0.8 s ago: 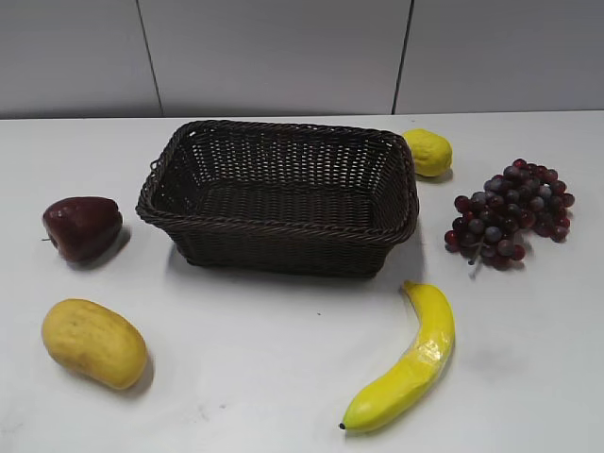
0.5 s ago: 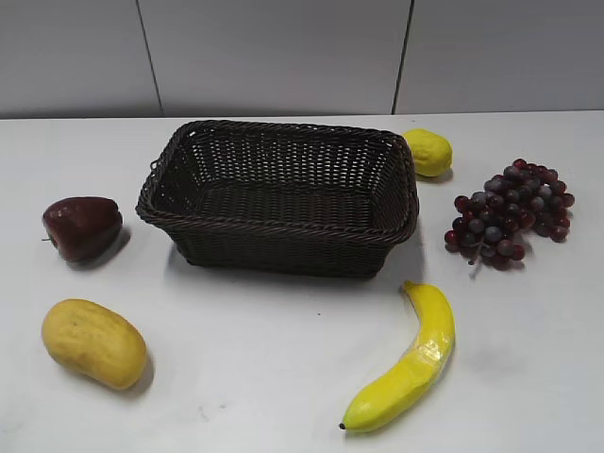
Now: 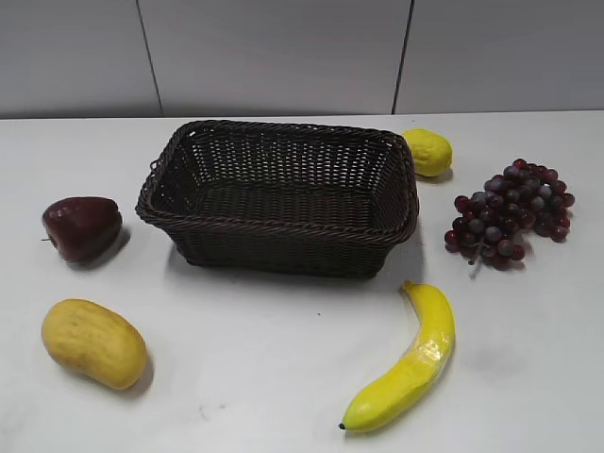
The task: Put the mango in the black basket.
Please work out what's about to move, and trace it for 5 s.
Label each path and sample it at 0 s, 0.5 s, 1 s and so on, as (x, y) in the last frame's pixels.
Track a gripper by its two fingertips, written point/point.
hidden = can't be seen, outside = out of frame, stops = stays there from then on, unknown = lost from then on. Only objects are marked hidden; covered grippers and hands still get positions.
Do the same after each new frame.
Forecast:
yellow-orange mango: (94, 344) (94, 344) (94, 344) (94, 344) (94, 344) (94, 344) (94, 344) (96, 344) (66, 309) (99, 156) (192, 135)
robot's left gripper: outside outside outside outside (28, 301)/outside (92, 285)/(48, 349) (113, 299)/(68, 355) (115, 321)/(71, 371) (91, 279)/(47, 333) (81, 127)/(48, 190) (213, 84)/(198, 135)

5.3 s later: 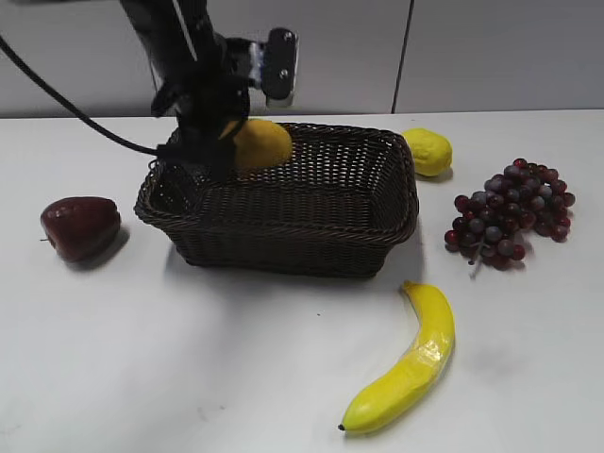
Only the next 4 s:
yellow-orange mango: (250, 144) (272, 182) (282, 196) stops
robot's left gripper: (244, 134)/(229, 178) (273, 176)/(262, 217) (278, 171)/(267, 217) (242, 73)/(256, 117) (21, 57)/(67, 78) outside outside outside outside

